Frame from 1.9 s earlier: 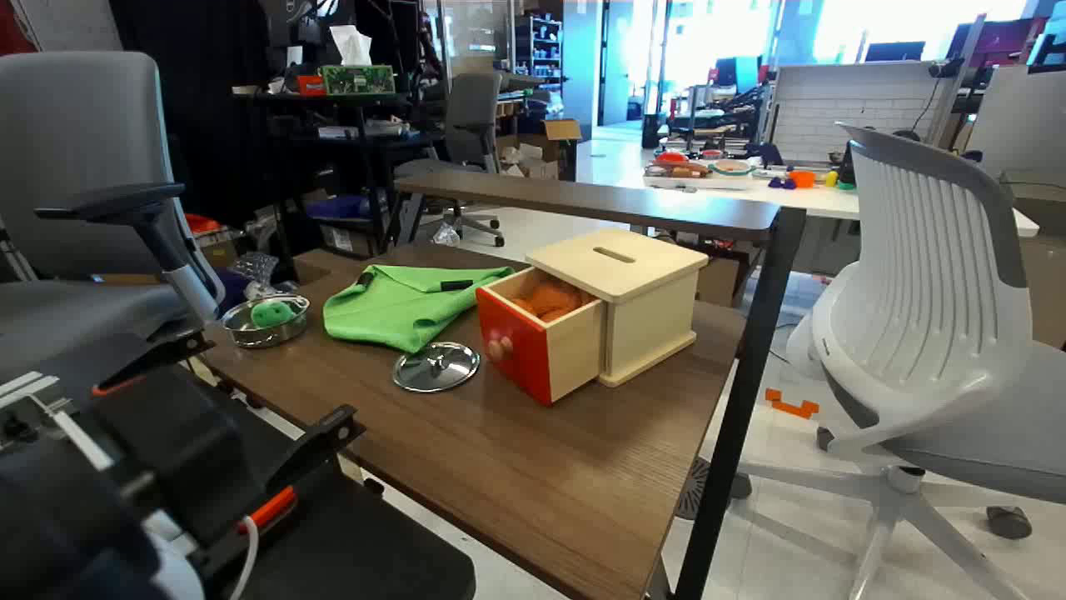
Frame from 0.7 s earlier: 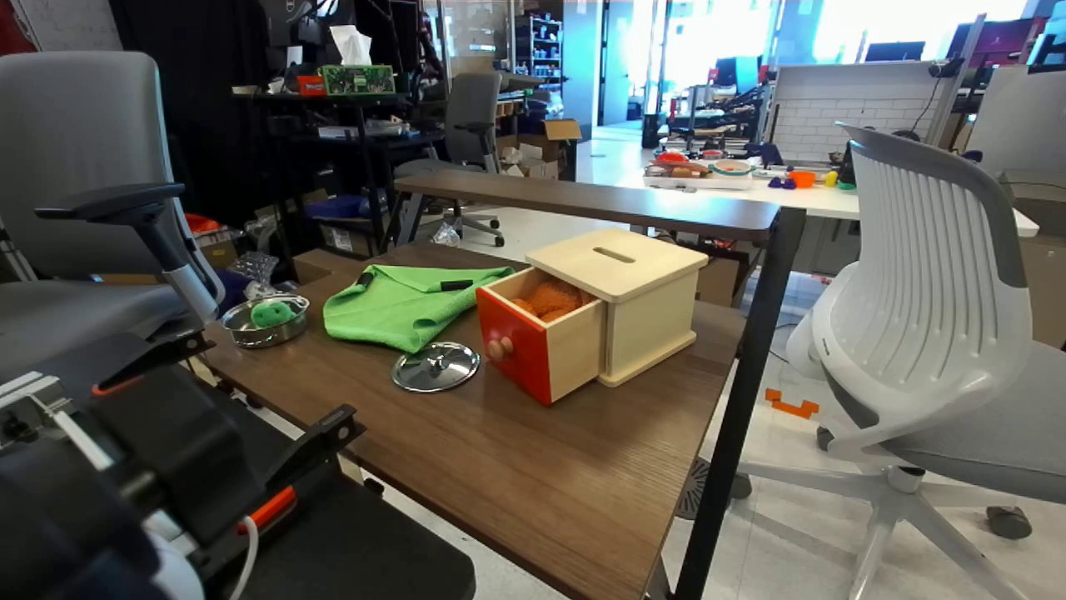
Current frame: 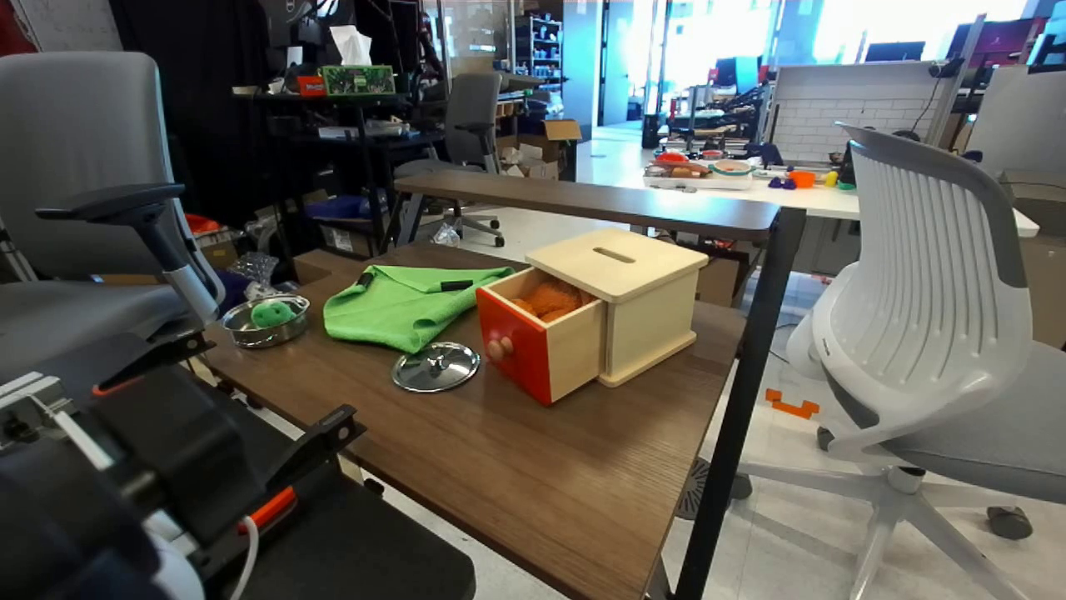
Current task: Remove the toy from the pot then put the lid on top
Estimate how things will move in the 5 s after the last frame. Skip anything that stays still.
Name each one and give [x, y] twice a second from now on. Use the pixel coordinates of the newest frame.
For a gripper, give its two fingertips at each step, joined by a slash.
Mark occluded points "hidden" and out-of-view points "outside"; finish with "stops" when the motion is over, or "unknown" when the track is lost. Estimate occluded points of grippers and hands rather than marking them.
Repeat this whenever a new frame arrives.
green plush toy: [273, 313] [273, 313] [273, 313] [273, 313] [273, 313] [273, 313] [273, 313] [273, 313] [273, 313] [276, 311] [290, 278]
gripper: outside [270, 27]/[188, 40] [214, 179]/[131, 175] [244, 263]/[169, 258] [267, 303]/[197, 299] [289, 315]/[234, 313] [282, 305]/[265, 305] [282, 308]/[266, 308] [293, 316]/[246, 315] [275, 322]/[264, 321] [275, 297]/[268, 297]

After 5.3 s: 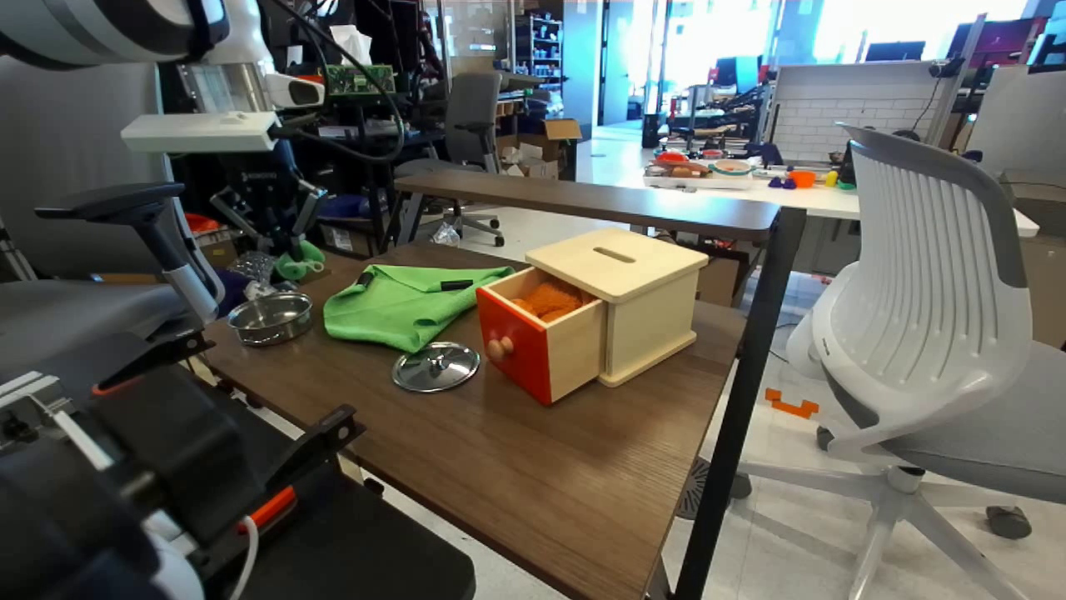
green plush toy: [298, 260] [363, 240] [378, 272] [378, 290] [378, 290] [378, 290] hidden hidden hidden hidden hidden
gripper: [297, 260]/[290, 261] [371, 234]/[365, 234] [385, 272]/[367, 271] [405, 242]/[356, 242] [425, 243]/[360, 245] [435, 326]/[358, 319] [425, 367]/[352, 355] [427, 373]/[364, 352] [441, 365]/[383, 343] [446, 367]/[402, 349] [436, 368]/[423, 362]

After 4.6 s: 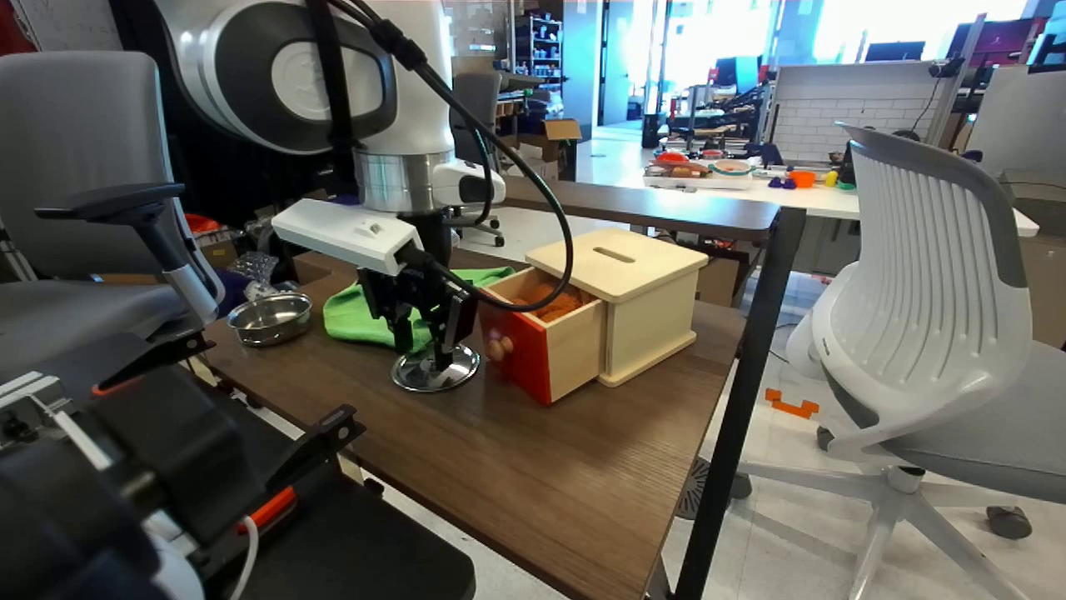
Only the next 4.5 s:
steel pot lid: [436, 367] [431, 363] [426, 360] [418, 346] [390, 296] [327, 289] [293, 295] [268, 303] stops
gripper: [443, 368]/[405, 353] [438, 366]/[425, 361] [438, 363]/[426, 359] [419, 352]/[405, 349] [396, 296]/[382, 295] [333, 285]/[318, 285] [285, 296]/[270, 297] [269, 302]/[253, 303] [277, 304]/[262, 305] [293, 300]/[256, 303]

